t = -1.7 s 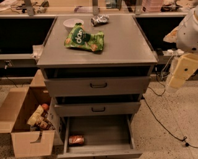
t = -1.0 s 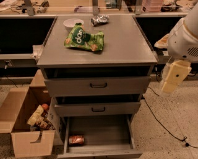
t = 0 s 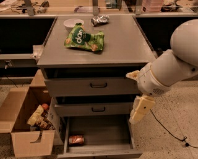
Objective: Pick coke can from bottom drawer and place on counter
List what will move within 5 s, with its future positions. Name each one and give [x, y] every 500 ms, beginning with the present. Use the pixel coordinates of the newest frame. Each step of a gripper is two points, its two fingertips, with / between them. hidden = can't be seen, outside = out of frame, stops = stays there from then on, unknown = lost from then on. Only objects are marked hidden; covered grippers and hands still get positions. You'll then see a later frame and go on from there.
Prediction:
robot gripper: [126, 75]/[132, 123] [125, 76]/[131, 123] [118, 86]/[122, 131] [108, 101]/[111, 142] [103, 108]/[105, 146] [100, 110]/[103, 147] [97, 115]/[99, 149] [94, 120]/[95, 151] [91, 122]/[92, 152] [89, 123]/[89, 152] [87, 124]/[88, 152]

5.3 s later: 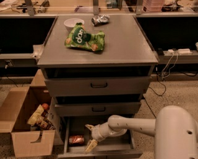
red coke can: [76, 140] [76, 140] [76, 140] [76, 140] [76, 140] [76, 140] [76, 139] [76, 139] [80, 137] [84, 134] [84, 133]
robot gripper: [85, 125]/[86, 152] [83, 126]/[82, 151] [83, 126]/[81, 151] [83, 127]/[80, 150] [83, 127]/[79, 149] [81, 129]/[77, 148] [79, 133]/[75, 145] [78, 134]/[76, 145] [82, 131]/[81, 143] [86, 128]/[85, 140] [86, 125]/[86, 139]

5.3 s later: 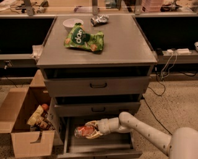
red coke can: [84, 131] [86, 129] [87, 127] [92, 119] [99, 106] [102, 99] [109, 87] [117, 75] [126, 63] [130, 53] [127, 47]
robot gripper: [86, 124]/[86, 137] [86, 121]/[88, 135] [87, 118]/[90, 134] [92, 110]/[95, 126] [100, 97]/[102, 114] [103, 89]/[105, 107] [110, 78]/[111, 96] [118, 67]/[119, 84] [127, 55]/[126, 72] [133, 46]/[130, 61] [130, 41]/[126, 53]

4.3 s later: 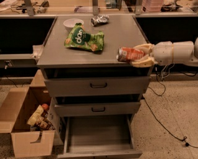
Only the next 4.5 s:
red coke can: [131, 55] [128, 49] [125, 43] [124, 41] [123, 39] [122, 40] [122, 41] stops
robot gripper: [133, 48]/[131, 64] [131, 42]/[127, 56] [129, 37]/[123, 48] [128, 36]/[122, 46] [128, 34]/[121, 44] [127, 33]/[120, 43] [134, 27]/[122, 44] [140, 21]/[124, 45] [138, 19]/[122, 44] [136, 17]/[121, 43]

